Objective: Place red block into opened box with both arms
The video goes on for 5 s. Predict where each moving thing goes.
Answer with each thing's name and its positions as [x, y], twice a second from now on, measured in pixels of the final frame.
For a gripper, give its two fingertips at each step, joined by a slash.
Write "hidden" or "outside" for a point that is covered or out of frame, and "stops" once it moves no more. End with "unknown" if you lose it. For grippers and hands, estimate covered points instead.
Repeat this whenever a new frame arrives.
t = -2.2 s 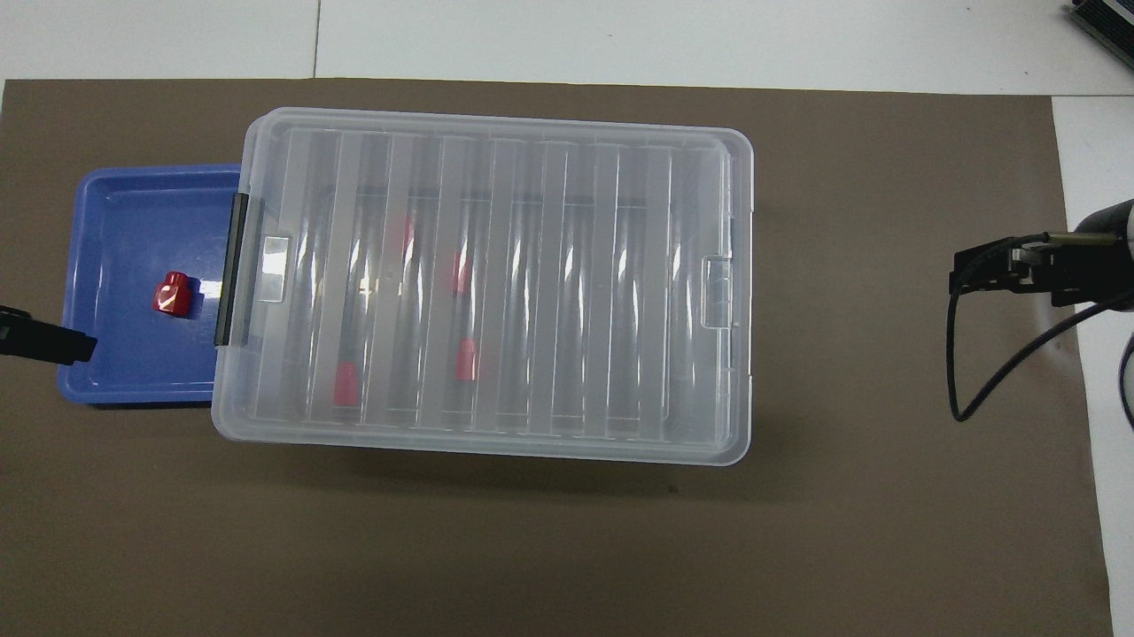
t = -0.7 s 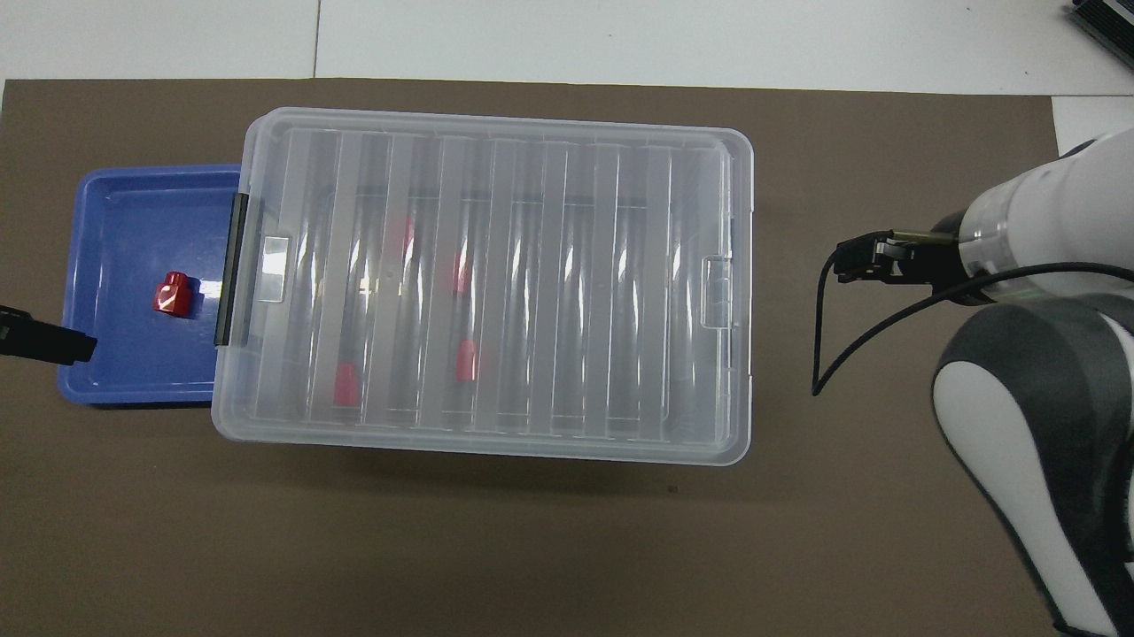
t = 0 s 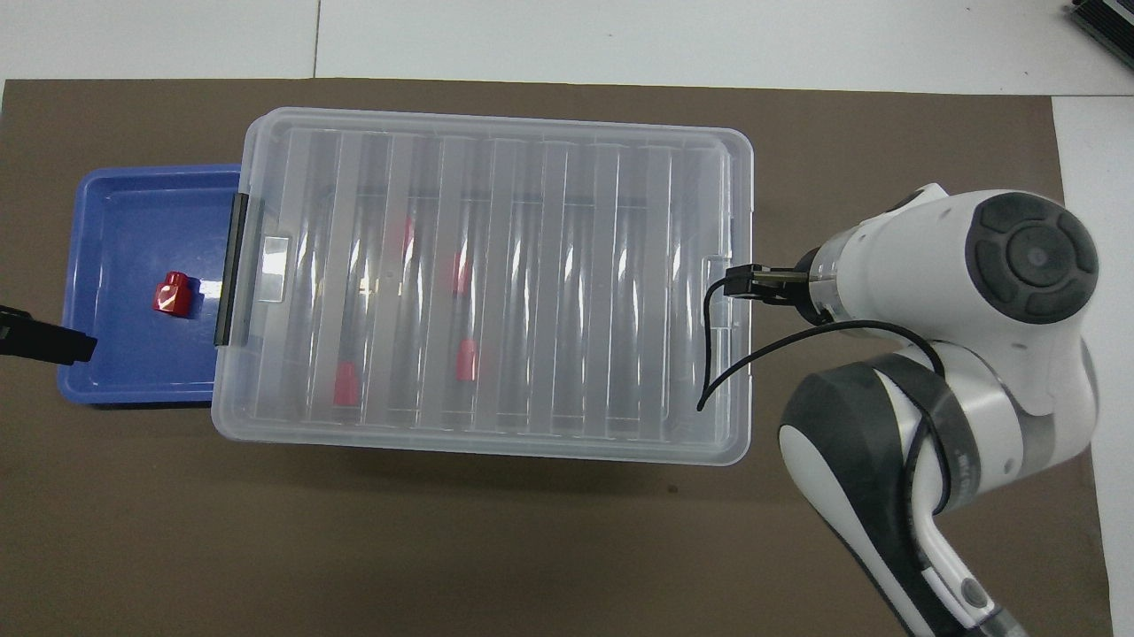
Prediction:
clear ribbed plastic lid: [491, 283] [492, 283] [505, 283] [554, 285] [586, 285] [636, 287] [655, 287] [683, 287] [696, 288] stops
robot's left gripper: [80, 346]/outside [80, 346]/outside [80, 347]/outside [80, 347]/outside [79, 349]/outside [59, 347]/outside [48, 340]/outside [45, 336]/outside [44, 334]/outside [75, 295]/outside [120, 278]/[41, 271]
robot's right gripper: [817, 299]/[740, 289] [790, 315]/[715, 308] [822, 311]/[748, 306] [873, 295]/[799, 300] [909, 287]/[834, 296] [957, 283]/[882, 295] [973, 283]/[897, 293] [1008, 284]/[932, 295] [1024, 273]/[945, 285] [1041, 268]/[949, 273] [1044, 261]/[951, 262]

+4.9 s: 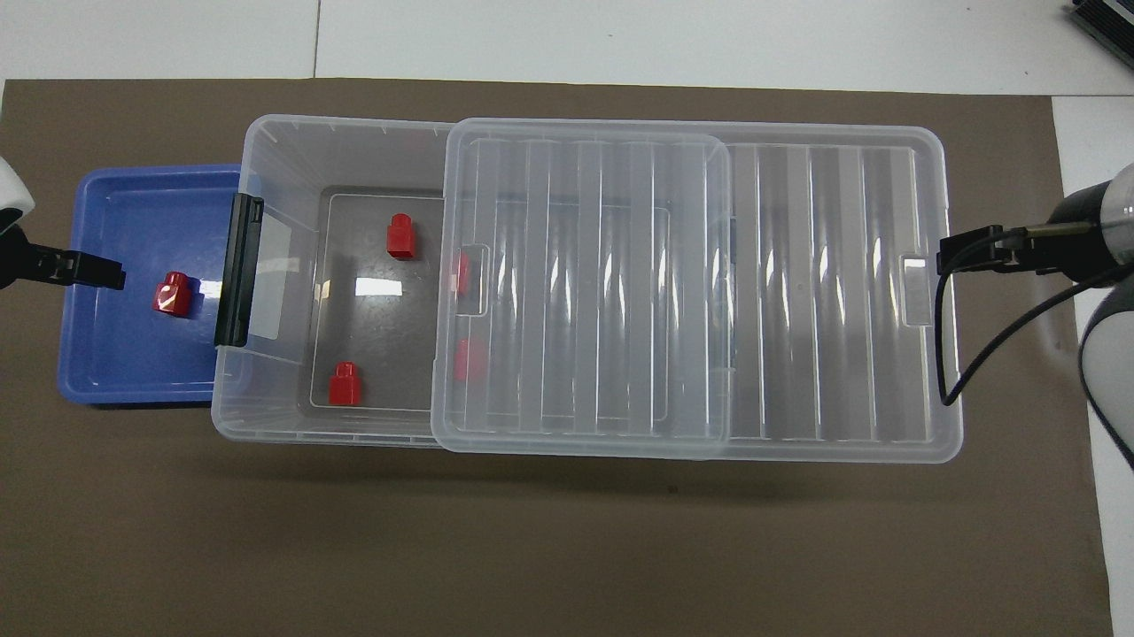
red block: [172, 296] [172, 296] [174, 296] [174, 296] [167, 296] [163, 297] [127, 275] [235, 264] [322, 269] [365, 290] [391, 299]
robot's left gripper: [111, 276]/[29, 268] [157, 295]/[86, 295] [174, 297]/[106, 298] [185, 295]/[120, 290] [174, 296]/[149, 294] [163, 298]/[139, 296] [125, 276]/[96, 277] [254, 265]/[224, 271] [367, 264]/[341, 271] [377, 291]/[354, 297] [400, 298]/[377, 302]
robot's right gripper: [1036, 262]/[944, 263] [1055, 265]/[961, 265] [1069, 293]/[972, 292] [1074, 303]/[976, 296] stops

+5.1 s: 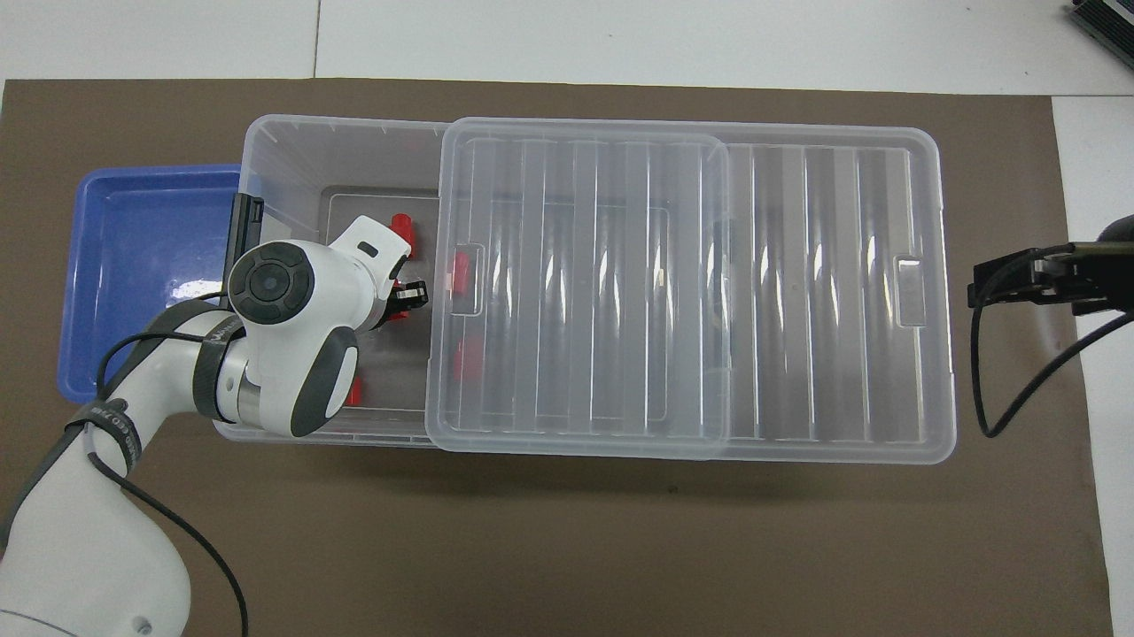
clear ribbed plastic lid: [689, 288] [689, 288] [689, 288] [689, 288] [689, 288] [681, 288] [615, 288] [543, 287] [501, 285] [489, 283] [489, 283]
robot's left gripper: [403, 298]/[380, 303] [402, 300]/[379, 304] [401, 304]/[376, 308] [399, 293]/[346, 302] [335, 282]/[258, 294] [81, 318]/outside [59, 326]/outside [35, 323]/outside [43, 331]/outside [46, 331]/outside [52, 329]/outside
robot's right gripper: [1074, 303]/[976, 296] [1082, 303]/[984, 295] [1064, 293]/[1009, 286] [1016, 295]/[1015, 295] [991, 288]/[990, 287] [944, 288]/[943, 288] [873, 292]/[872, 292] [785, 308]/[785, 308] [765, 313]/[764, 313] [757, 309]/[756, 309] [804, 310]/[803, 310]

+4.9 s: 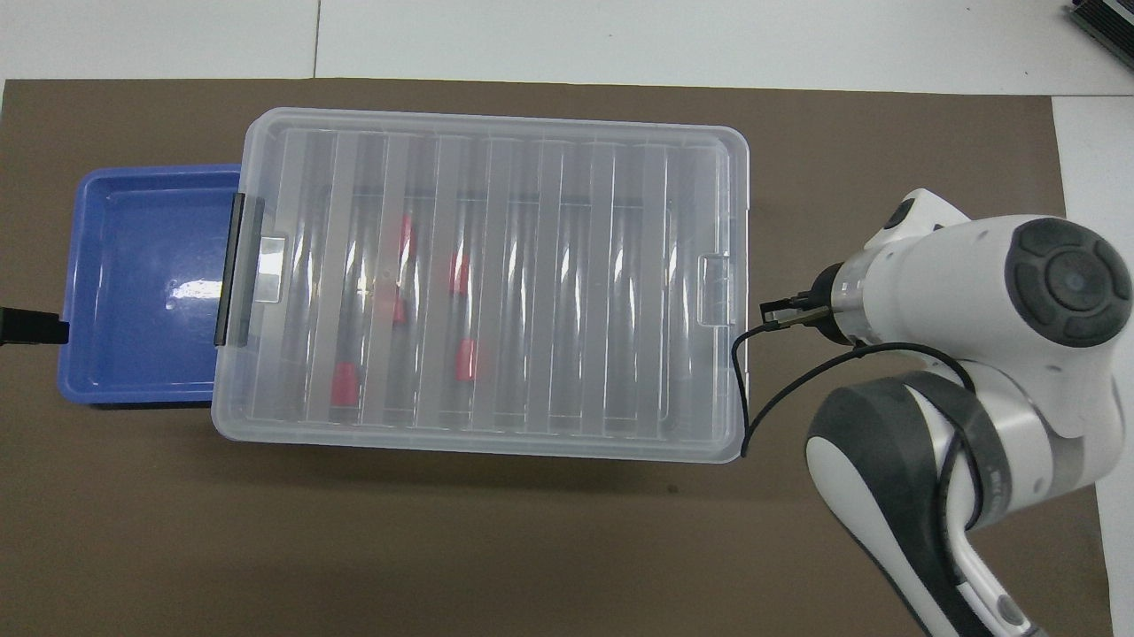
robot's right gripper: [789, 308]/[788, 308] [923, 304]/[873, 303] [1035, 284]/[941, 275] [1098, 285]/[1001, 268] [1091, 293]/[994, 277] [1080, 299]/[983, 285] stops

